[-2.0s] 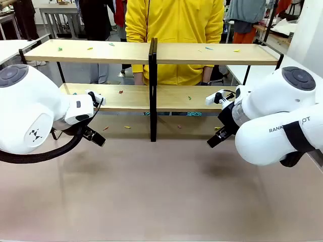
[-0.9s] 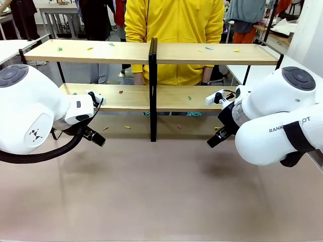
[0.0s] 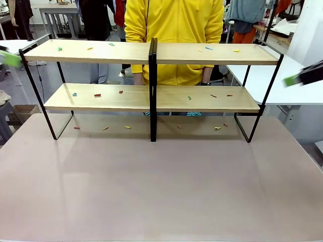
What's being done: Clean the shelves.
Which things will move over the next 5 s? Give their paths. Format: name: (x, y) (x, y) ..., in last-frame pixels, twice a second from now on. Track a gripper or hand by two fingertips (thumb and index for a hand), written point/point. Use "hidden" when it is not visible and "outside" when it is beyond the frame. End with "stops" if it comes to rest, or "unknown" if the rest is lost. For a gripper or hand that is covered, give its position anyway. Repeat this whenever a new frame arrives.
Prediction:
turquoise microfiber duster: (194, 111) (192, 109) (181, 56) hidden hidden hidden (203, 2) (215, 6) (216, 13) (216, 18) (215, 17)
hand on the right: (198, 97)/(201, 103) (199, 90)/(201, 96) (193, 42)/(192, 47) outside outside (203, 0)/(207, 0) (197, 5)/(200, 7) (196, 15)/(200, 17) (199, 20)/(203, 23) (201, 22)/(206, 26) (201, 22)/(206, 26)
robot's left gripper: (18, 62)/(7, 52) outside outside outside (9, 69)/outside (12, 62)/outside (9, 41)/outside stops
robot's right gripper: (300, 75)/(283, 83) outside/(316, 53) outside/(304, 50) (317, 49)/(298, 56) (312, 55)/(294, 63) (311, 57)/(293, 66) (306, 60)/(289, 70) (305, 61)/(288, 70) (302, 55)/(285, 64) (302, 56)/(286, 62) (295, 58)/(277, 62)

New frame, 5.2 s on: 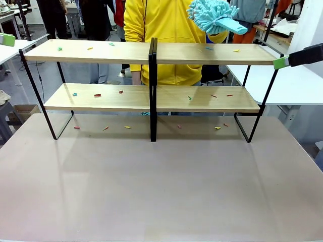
turquoise microfiber duster: (215, 17) (213, 18) (213, 19) (212, 21) (212, 20) (211, 20) (211, 20) (210, 18) (211, 17) (226, 16) (244, 15)
hand on the left: (142, 96)/(139, 101) (142, 96)/(139, 101) (142, 96)/(139, 101) (142, 96)/(139, 101) (142, 96)/(139, 101) (142, 96)/(139, 101) (142, 96)/(139, 101) (142, 96)/(139, 101) (142, 96)/(139, 102) (143, 100)/(140, 106) (143, 104)/(140, 111)
hand on the right: (201, 22)/(205, 25) (200, 22)/(205, 26) (200, 23)/(205, 26) (200, 23)/(204, 27) (200, 23)/(204, 27) (200, 23)/(204, 27) (200, 23)/(204, 26) (199, 22)/(204, 25) (200, 21)/(205, 25) (203, 47)/(207, 51) (206, 79)/(209, 84)
robot's right gripper: (292, 60)/(274, 64) (293, 60)/(274, 64) (293, 60)/(274, 64) (293, 60)/(274, 64) (281, 60)/(272, 54) (273, 53)/(266, 34) (234, 51)/(221, 23) (222, 44)/(212, 21) (220, 37)/(214, 23) (216, 36)/(215, 31) (224, 37)/(222, 33)

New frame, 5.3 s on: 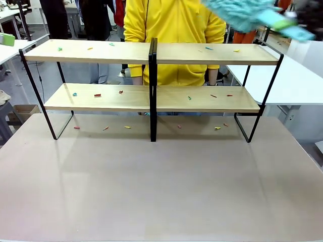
turquoise microfiber duster: (255, 14) hidden hidden hidden (317, 7) (302, 48) (289, 85) (275, 122) (276, 143) (287, 156) (297, 161)
turquoise microfiber duster: (147, 111) hidden (143, 100) (166, 86) (165, 103) (151, 106) (139, 108) (128, 110) (116, 111) (103, 111) (90, 110)
hand on the left: (143, 106)/(140, 113) (139, 109)/(136, 114) (137, 99)/(134, 104) (152, 89)/(148, 94) (155, 84)/(151, 89) (147, 81)/(144, 86) (140, 82)/(136, 85) (134, 82)/(129, 84) (127, 82)/(121, 84) (119, 83)/(113, 85) (111, 83)/(105, 85)
hand on the right: (208, 98)/(211, 104) (201, 108)/(204, 113) (183, 98)/(183, 104) (171, 82)/(168, 88) (186, 96)/(187, 102) (193, 96)/(194, 103) (193, 94)/(194, 100) (193, 92)/(194, 98) stops
robot's right gripper: (269, 34)/(268, 30) outside outside outside outside outside outside outside (286, 182)/(286, 183) (246, 178)/(244, 179) outside

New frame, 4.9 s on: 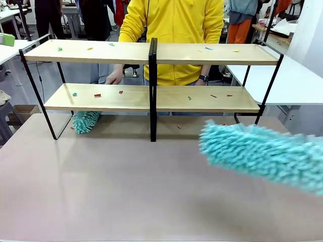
turquoise microfiber duster: (295, 165) (303, 142) (240, 133) (213, 138) (169, 131) (138, 116) (133, 107) (126, 98) (122, 92) (112, 91) (101, 95)
turquoise microfiber duster: (93, 110) (79, 109) (68, 100) hidden hidden hidden hidden hidden (167, 108) hidden (180, 82)
pink paper scrap: (73, 128) hidden (51, 123) stops
hand on the left: (113, 83)/(106, 85) (104, 83)/(98, 85) (101, 83)/(95, 82) (123, 89)/(118, 92) (136, 95)/(132, 100) (133, 94)/(129, 99) (130, 89)/(125, 94) (133, 80)/(129, 84) outside outside outside
hand on the right: (194, 90)/(195, 97) (194, 90)/(195, 97) (194, 90)/(195, 97) (192, 91)/(193, 97) (191, 91)/(192, 98) outside outside outside outside outside (206, 95)/(208, 100)
robot's right gripper: outside outside (307, 166)/(308, 167) (266, 170)/(265, 171) (202, 156)/(198, 157) (164, 143)/(160, 143) (153, 132)/(149, 132) (137, 122)/(133, 121) (131, 113)/(127, 112) (119, 115)/(115, 114) (109, 116)/(105, 115)

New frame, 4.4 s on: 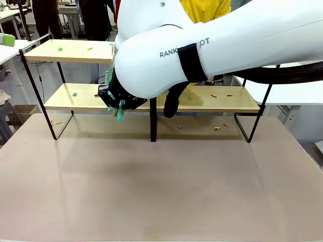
turquoise microfiber duster: (114, 90) (103, 94) (92, 98) (81, 102) (78, 110) (76, 118) hidden hidden hidden hidden hidden
turquoise microfiber duster: hidden hidden (188, 82) (208, 81) (220, 81) (230, 82) (233, 81) (236, 80) (239, 78) (222, 69) (190, 99)
blue paper scrap: (75, 94) (75, 94) (72, 95) (65, 98) (53, 127) (43, 154) stops
red paper scrap: (97, 95) hidden hidden hidden hidden (77, 154) stops
green paper scrap: (190, 98) (190, 98) (190, 98) hidden hidden hidden hidden hidden (256, 140) stops
thin red paper scrap: (213, 96) (213, 96) (213, 96) hidden hidden hidden hidden hidden (248, 133) stops
hand on the left: outside outside outside outside outside outside outside outside (199, 53)/(194, 56) (183, 52)/(178, 55) (168, 81)/(166, 85)
hand on the right: outside outside (206, 95)/(208, 100) outside outside outside outside outside (214, 95)/(217, 100) stops
robot's right gripper: (121, 114)/(117, 113) (111, 115)/(107, 115) (97, 120)/(93, 119) (96, 123)/(91, 122) (106, 131)/(102, 131) (133, 124)/(130, 123) (156, 120)/(154, 119) (244, 75)/(244, 71) outside outside outside

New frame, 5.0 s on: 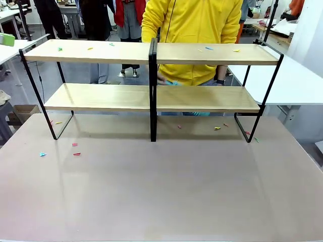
turquoise microfiber duster: hidden (247, 166) (244, 173) (222, 163) (202, 151) (199, 144) (199, 133) (188, 133) (185, 136) (199, 132) (212, 130)
turquoise microfiber duster: (190, 99) hidden hidden (143, 103) (136, 68) (129, 35) (124, 18) (101, 23) (78, 27) (72, 29) (59, 28)
yellow paper scrap: (90, 48) (90, 48) (90, 48) (90, 48) (90, 48) (90, 48) (90, 48) (90, 48) (61, 52) (50, 54) (16, 92)
hand on the left: (168, 81)/(166, 85) (151, 95)/(148, 101) (143, 106)/(140, 112) (139, 93)/(135, 98) (127, 50)/(124, 55) (118, 20)/(114, 25) (112, 8)/(107, 13) (101, 2)/(90, 5) (91, 7)/(82, 5) (92, 12)/(84, 9) (85, 11)/(79, 9)
hand on the right: (215, 96)/(218, 102) (205, 103)/(206, 109) (201, 107)/(203, 114) (200, 108)/(201, 114) (201, 105)/(200, 112) (202, 103)/(202, 110) (204, 101)/(204, 108) (204, 101)/(204, 108) (203, 103)/(202, 110) stops
robot's right gripper: outside outside (311, 211)/(309, 212) (255, 183)/(252, 182) (225, 169)/(222, 168) (221, 165)/(218, 164) (211, 149)/(208, 148) (202, 152)/(199, 150) (199, 158)/(196, 156) (209, 155)/(206, 153) (216, 155)/(213, 154)

